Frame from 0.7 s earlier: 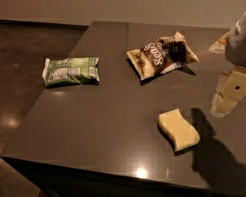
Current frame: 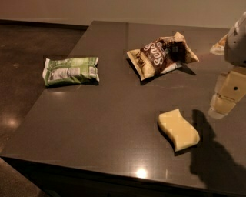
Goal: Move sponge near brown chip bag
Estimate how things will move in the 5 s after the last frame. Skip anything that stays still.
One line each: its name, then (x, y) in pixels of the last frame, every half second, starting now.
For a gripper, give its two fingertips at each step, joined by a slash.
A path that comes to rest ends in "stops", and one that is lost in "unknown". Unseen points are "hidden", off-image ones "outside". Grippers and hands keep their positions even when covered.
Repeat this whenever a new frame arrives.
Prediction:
yellow sponge: (179, 130) (179, 130) (179, 130) (179, 130) (179, 130) (179, 130) (179, 130) (178, 126) (178, 122) (178, 103) (176, 93)
robot gripper: (215, 116)/(212, 52) (199, 123)/(208, 61) (184, 130)/(204, 70) (181, 138)/(201, 84) (183, 145)/(201, 94) (180, 150)/(199, 101) (177, 155)/(196, 108) (177, 147)/(192, 113) (177, 139)/(188, 118) (181, 119)/(189, 100) (177, 109)/(186, 90)

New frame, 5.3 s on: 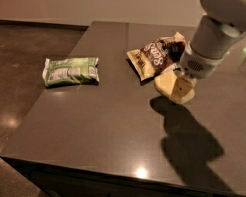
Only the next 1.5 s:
yellow sponge: (174, 87) (173, 73) (168, 68) (165, 66)
robot gripper: (175, 102)/(184, 83) (172, 87)/(182, 69) (167, 80)/(177, 64) (164, 77)/(174, 62)

